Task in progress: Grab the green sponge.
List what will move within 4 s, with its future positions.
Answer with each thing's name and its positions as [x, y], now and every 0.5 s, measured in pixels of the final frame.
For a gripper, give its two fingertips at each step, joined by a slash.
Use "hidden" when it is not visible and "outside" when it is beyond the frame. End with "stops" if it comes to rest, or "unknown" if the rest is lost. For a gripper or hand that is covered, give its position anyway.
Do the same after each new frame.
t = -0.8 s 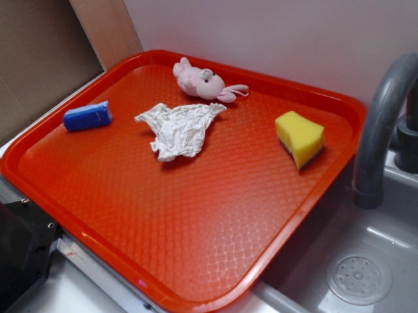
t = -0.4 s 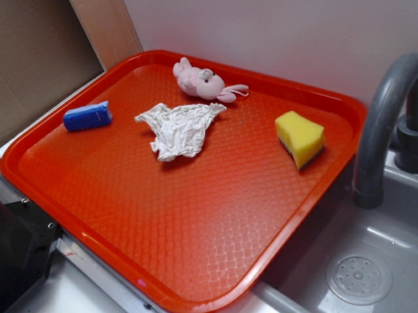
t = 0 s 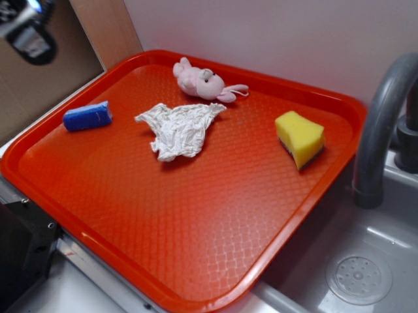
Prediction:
yellow sponge with green scouring pad: [300, 139] [300, 139] [300, 139] [300, 139] [303, 139] [307, 137] [312, 138] [247, 81] [167, 32]
robot's right gripper: outside/[56, 23] [191, 2]/[178, 42] [290, 32]/[258, 69] [325, 79]/[289, 116] [337, 107]/[303, 144] [342, 125]/[306, 160] [338, 134]/[315, 159] [268, 79]/[255, 105] [156, 17]/[161, 38]

